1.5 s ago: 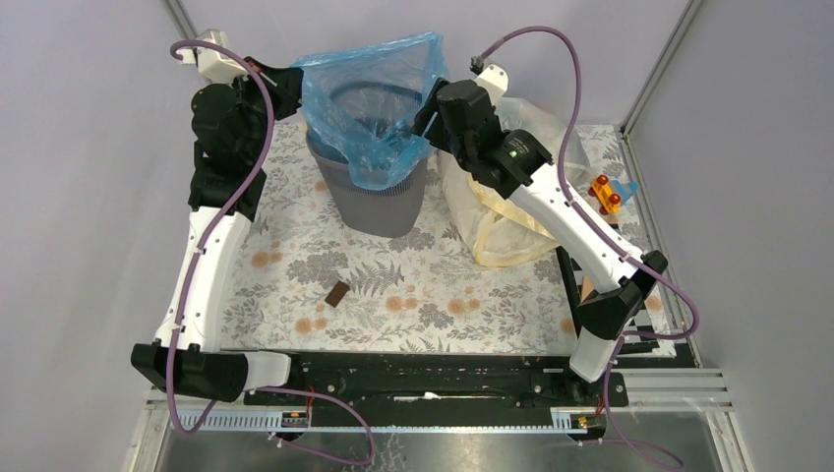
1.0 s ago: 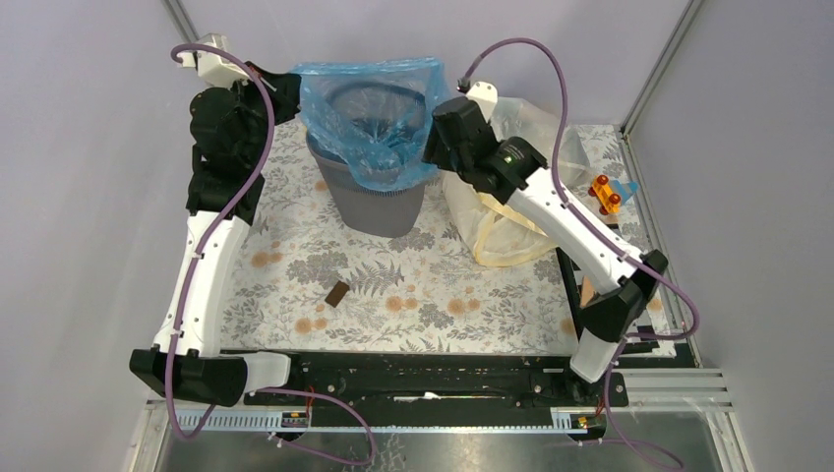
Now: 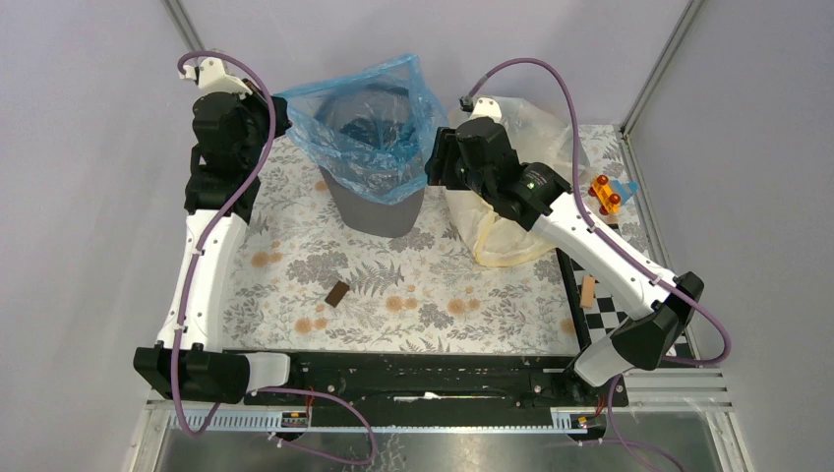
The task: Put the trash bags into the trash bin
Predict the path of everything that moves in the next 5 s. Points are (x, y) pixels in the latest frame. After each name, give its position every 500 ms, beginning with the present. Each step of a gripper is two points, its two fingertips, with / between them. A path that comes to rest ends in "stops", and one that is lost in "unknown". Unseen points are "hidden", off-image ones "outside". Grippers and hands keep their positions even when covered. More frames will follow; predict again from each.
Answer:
blue plastic trash bag: (369, 128) (368, 137) (366, 147) (366, 148) (366, 147) (366, 146) (368, 141) (370, 135) (373, 129) (379, 129) (384, 137)
robot's left gripper: (282, 99)/(282, 99) (265, 114)/(265, 114) (278, 156)/(278, 156) (290, 152)/(290, 152) (290, 144)/(290, 144) (290, 144)/(291, 143) (292, 139)/(292, 138) (303, 132)/(304, 131) (322, 120)/(324, 118) (340, 124)/(342, 121) (351, 126)/(353, 124)
robot's right gripper: (427, 166)/(451, 167) (431, 168)/(431, 168) (437, 184)/(437, 184) (446, 170)/(453, 169) (434, 162)/(452, 148) (383, 154)/(398, 123) (369, 117)/(369, 117) (404, 77)/(404, 77) (414, 68)/(414, 68) (425, 85)/(426, 85) (432, 98)/(432, 98)

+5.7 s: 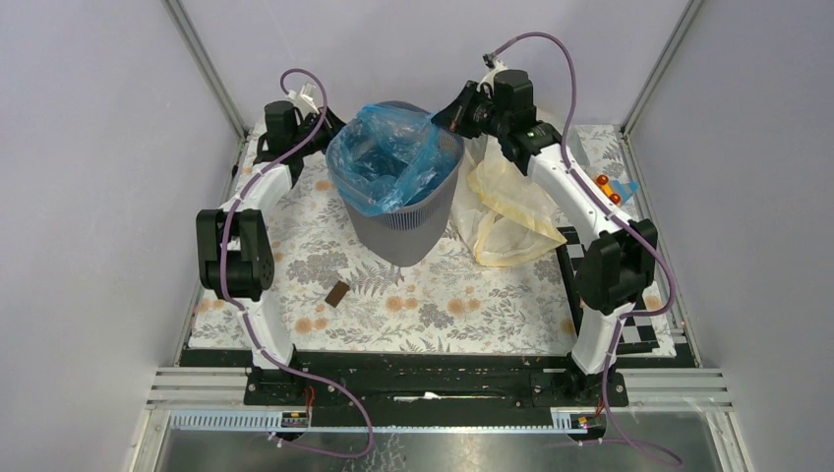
robot's left gripper: (366, 137)/(368, 136) (364, 143)/(366, 142) (364, 145)/(366, 144) (356, 148)/(365, 142) (330, 138)/(348, 126) (333, 140)/(349, 130) (339, 147)/(352, 139) (342, 151)/(354, 143) (349, 160)/(361, 151) (350, 165)/(362, 155) (332, 166)/(350, 151)
robot's right gripper: (434, 119)/(434, 119) (454, 105)/(454, 105) (466, 119)/(466, 119) (468, 131)/(470, 132) (475, 111)/(493, 120) (461, 112)/(492, 121) (460, 122)/(481, 127) (468, 139)/(469, 139) (468, 165)/(468, 165) (468, 170)/(470, 171) (465, 173)/(481, 177)

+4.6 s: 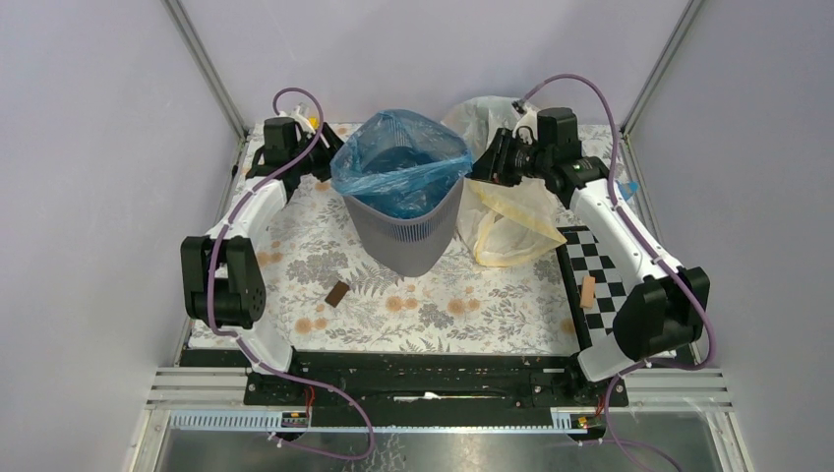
robot's left gripper: (350, 165)/(362, 156) (321, 166)/(341, 148) (303, 174)/(321, 153) (301, 171)/(319, 160) (341, 120)/(364, 119) (354, 125)/(366, 126) (359, 126)/(360, 126) (360, 126)/(362, 126) (360, 126)/(362, 126) (360, 126)/(363, 126) (360, 125)/(369, 127)
robot's right gripper: (465, 174)/(471, 176) (468, 168)/(488, 172) (476, 164)/(498, 156) (438, 163)/(447, 144) (424, 175)/(430, 152) (426, 176)/(426, 175) (431, 194)/(431, 194) (436, 207)/(436, 207) (430, 223)/(430, 223) (431, 236)/(433, 232) (430, 251)/(443, 230)

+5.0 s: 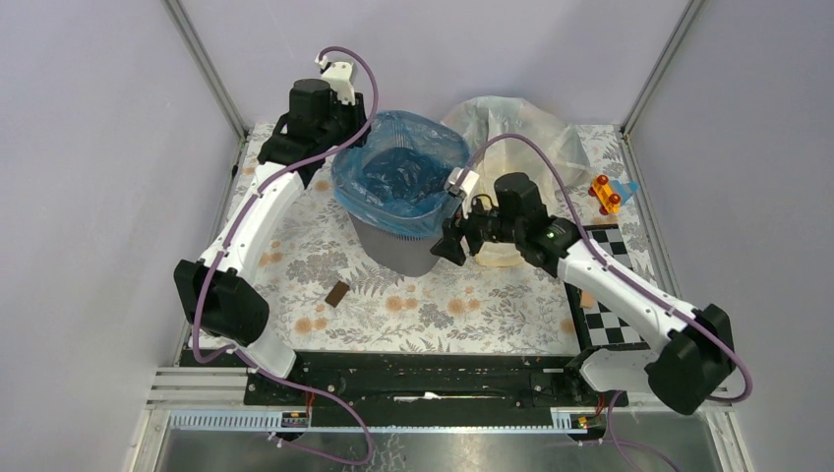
robot's left gripper: (360, 125)/(370, 127) (328, 121)/(358, 121) (323, 211)/(340, 205) (346, 229)/(355, 224) (349, 225)/(357, 220) (353, 222)/(360, 218) (352, 217)/(358, 213) (357, 212)/(359, 210) (355, 221)/(355, 221) (357, 235)/(357, 235) (355, 239)/(355, 239)
robot's right gripper: (431, 250)/(444, 228) (453, 234)/(473, 220) (482, 202)/(488, 207) (473, 192)/(472, 196) (469, 190)/(469, 193) (464, 187)/(464, 188) (463, 189)/(463, 189) (462, 190)/(462, 190) (462, 193)/(462, 193) (462, 198)/(462, 198) (462, 210)/(462, 210)

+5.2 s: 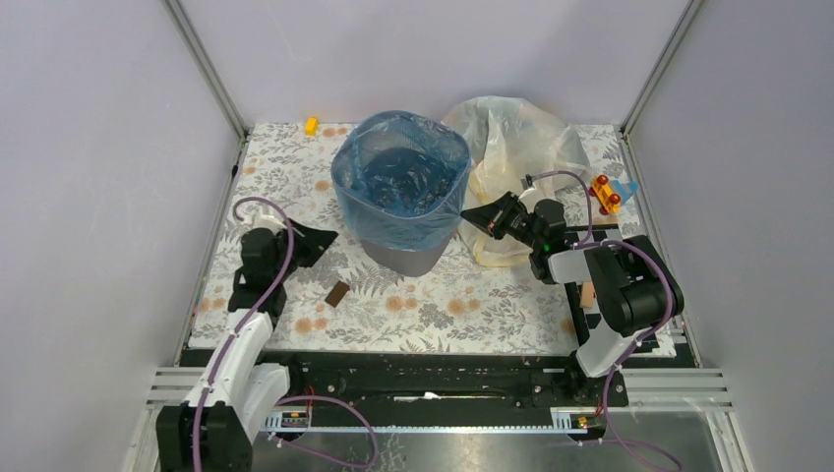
robot's left gripper: (335, 233)/(335, 232) (325, 216)/(328, 206) (323, 190)/(324, 182) (335, 183)/(336, 175) (337, 179)/(337, 179) (335, 187)/(335, 187) (344, 197)/(344, 197) (341, 204)/(341, 204) (310, 194)/(324, 176) (311, 128)/(336, 114) (332, 124)/(357, 113)
robot's right gripper: (462, 212)/(462, 212) (462, 210)/(462, 210) (461, 208)/(462, 208) (461, 208)/(461, 208) (461, 206)/(461, 206) (461, 208)/(461, 208) (461, 212)/(461, 212) (463, 212)/(466, 215) (488, 170)/(504, 175) (450, 124)/(453, 122) (406, 183)/(406, 183)

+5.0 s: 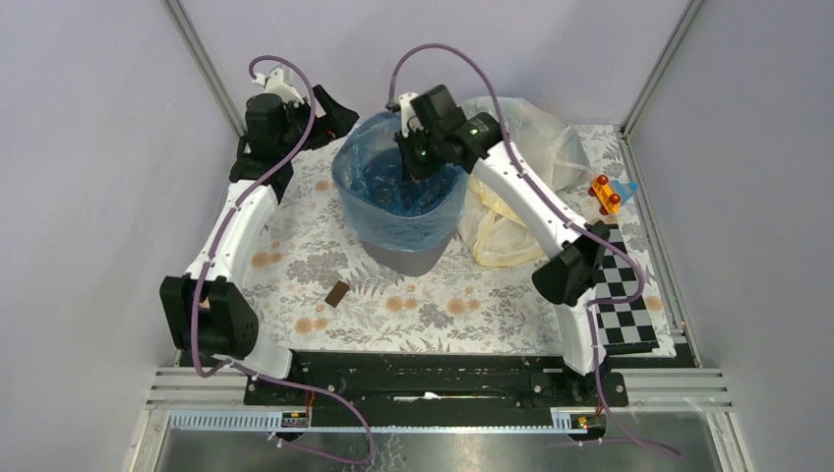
blue plastic trash bag: (401, 179) (401, 179) (405, 181) (414, 183) (420, 181) stops
gray slotted trash bin: (401, 192) (401, 192) (406, 194) (414, 194) (421, 193) stops
robot's left gripper: (331, 126)/(356, 114) (343, 129)/(365, 114) (360, 155)/(377, 139) (371, 172)/(387, 156) (372, 170)/(388, 154) (371, 169)/(387, 154) (366, 172)/(385, 157) (323, 156)/(345, 138) (291, 205)/(315, 186) (285, 230)/(316, 215) (285, 239)/(318, 230)
robot's right gripper: (405, 177)/(405, 177) (411, 216)/(411, 216) (414, 232)/(414, 232) (421, 241)/(421, 241) (421, 244)/(421, 244) (419, 225)/(419, 225) (416, 204)/(417, 204) (433, 144)/(470, 134) (517, 182)/(562, 182) (536, 229)/(573, 234) (542, 237)/(578, 238)

